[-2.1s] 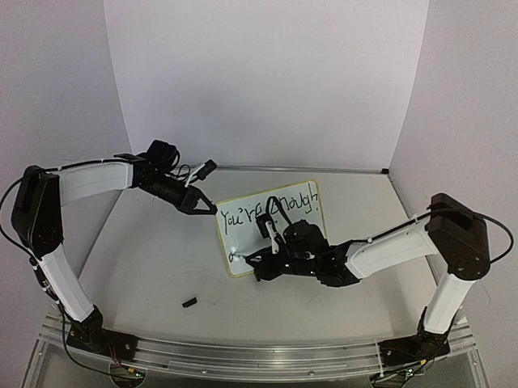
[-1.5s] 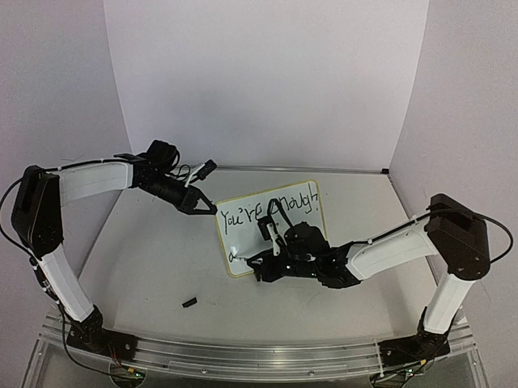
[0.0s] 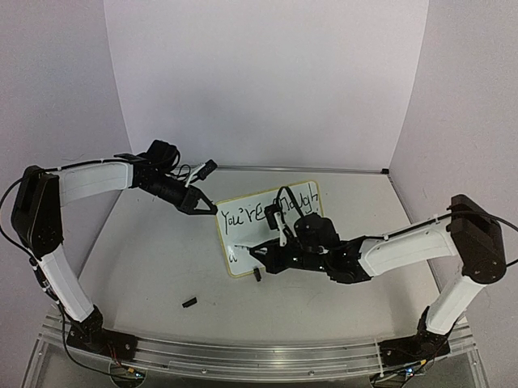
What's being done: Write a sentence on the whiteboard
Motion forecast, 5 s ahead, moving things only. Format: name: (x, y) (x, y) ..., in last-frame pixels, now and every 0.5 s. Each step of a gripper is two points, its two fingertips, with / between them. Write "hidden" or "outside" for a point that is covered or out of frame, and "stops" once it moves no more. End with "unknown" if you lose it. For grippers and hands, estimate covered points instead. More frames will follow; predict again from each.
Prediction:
white marker: (252, 249) (251, 247) (252, 248) (255, 261) (256, 264) (259, 251) (259, 257) (258, 255) (261, 259) stops
right gripper: (248, 251)/(249, 247) (248, 249)/(249, 245) (248, 251)/(249, 247) (252, 263)/(253, 259) (253, 266)/(254, 262) (256, 253)/(257, 249) (256, 260)/(257, 256) (254, 258)/(256, 254) (257, 261)/(258, 257) stops

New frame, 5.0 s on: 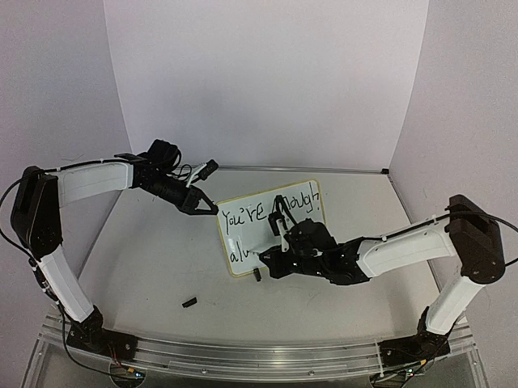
white marker: (262, 255) (265, 257) (268, 251) (270, 249) (272, 249) (269, 252) (271, 255) (272, 252) (272, 253) (272, 253) (275, 248)
right gripper: (258, 258)/(260, 254) (261, 259)/(262, 255) (264, 254)/(265, 250) (266, 251)/(267, 247) (268, 252)/(269, 248) (265, 255)/(267, 251) (267, 258)/(268, 254) (268, 254)/(270, 250) (268, 255)/(270, 251) (268, 256)/(270, 252) (271, 250)/(272, 246)

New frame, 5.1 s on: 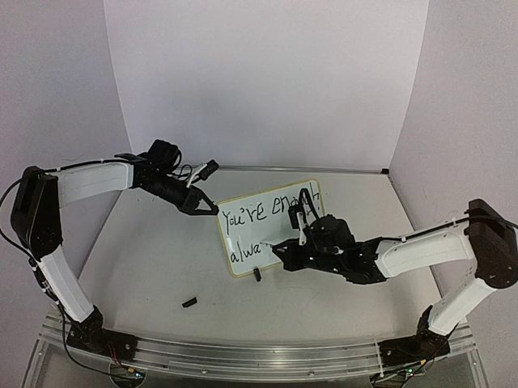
white marker: (275, 247) (276, 248) (278, 252) (282, 252) (282, 246) (282, 252) (277, 261) (282, 252) (289, 241) stops
right gripper: (271, 249)/(273, 245) (273, 250)/(274, 246) (275, 255)/(276, 251) (278, 254)/(279, 250) (278, 249)/(280, 245) (278, 255)/(279, 251) (273, 264)/(275, 260) (278, 254)/(279, 250) (285, 243)/(287, 239) stops

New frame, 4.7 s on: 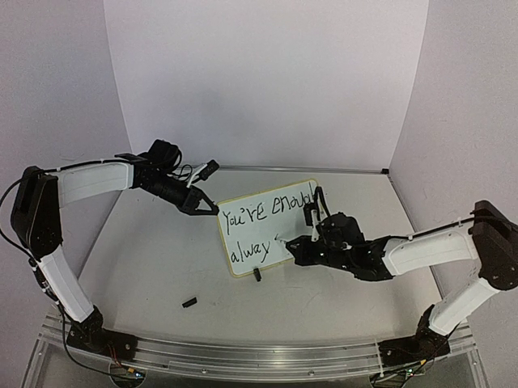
white marker: (289, 243) (291, 246) (294, 250) (295, 248) (295, 246) (298, 250) (300, 253) (309, 238) (314, 226) (320, 223) (319, 229)
left gripper: (217, 213)/(219, 209) (217, 213)/(219, 209) (217, 213)/(219, 209) (217, 213)/(219, 209) (218, 213)/(219, 209) (218, 213)/(219, 209) (218, 213)/(219, 209) (217, 214)/(218, 210) (214, 214)/(216, 209) (201, 203)/(202, 198) (192, 225)/(193, 220)
right gripper: (285, 246)/(287, 242) (287, 247)/(289, 243) (290, 253)/(292, 249) (290, 250)/(292, 246) (290, 248)/(292, 244) (294, 253)/(295, 249) (296, 255)/(298, 251) (304, 240)/(306, 236) (309, 228)/(311, 223) (316, 225)/(317, 221) (314, 231)/(316, 227)

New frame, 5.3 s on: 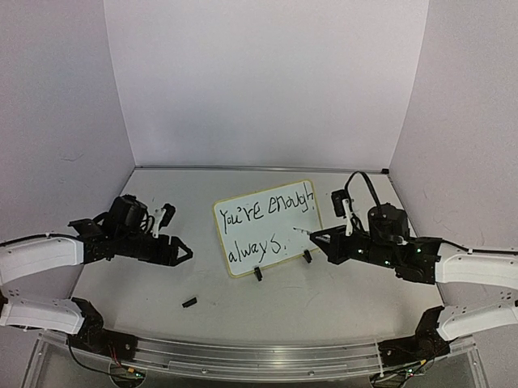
white marker: (314, 234) (312, 239) (316, 236) (319, 234) (319, 234) (320, 234) (322, 233) stops
left gripper: (191, 257)/(192, 252) (198, 282)/(200, 279) (202, 301)/(205, 296) (207, 314)/(210, 309) (213, 315)/(222, 311) (218, 317)/(230, 314) (225, 315)/(238, 311) (231, 311)/(245, 306) (223, 312)/(234, 307) (222, 315)/(230, 310) (222, 316)/(228, 311)
right gripper: (309, 237)/(311, 233) (307, 241)/(308, 236) (311, 239)/(313, 234) (314, 238)/(316, 233) (315, 238)/(316, 233) (315, 238)/(317, 233) (317, 237)/(319, 232) (319, 235)/(321, 230) stops

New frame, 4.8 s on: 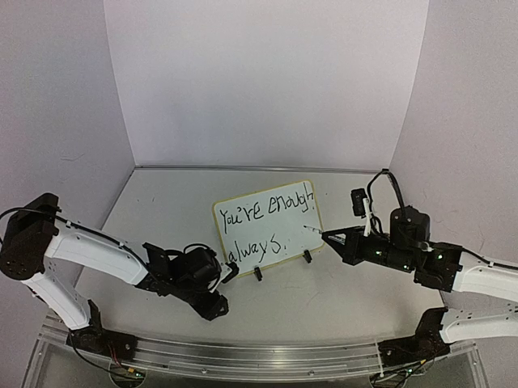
white marker: (325, 234) (325, 234) (326, 234) (327, 235) (325, 243) (312, 258) (294, 283) (287, 291) (284, 293) (282, 293) (280, 295)
black marker cap: hidden hidden hidden hidden hidden (236, 302) (248, 306) stops
left gripper: (222, 315)/(228, 310) (222, 317)/(227, 311) (222, 317)/(228, 312) (226, 316)/(232, 310) (229, 313)/(235, 307) (235, 307)/(234, 301) (245, 313)/(244, 306) stops
right gripper: (321, 237)/(323, 232) (321, 237)/(323, 232) (322, 238)/(324, 233) (322, 239)/(324, 234) (321, 246)/(322, 241) (307, 260)/(308, 255) (292, 286)/(291, 281) (285, 294)/(285, 289) (282, 296)/(282, 291) stops

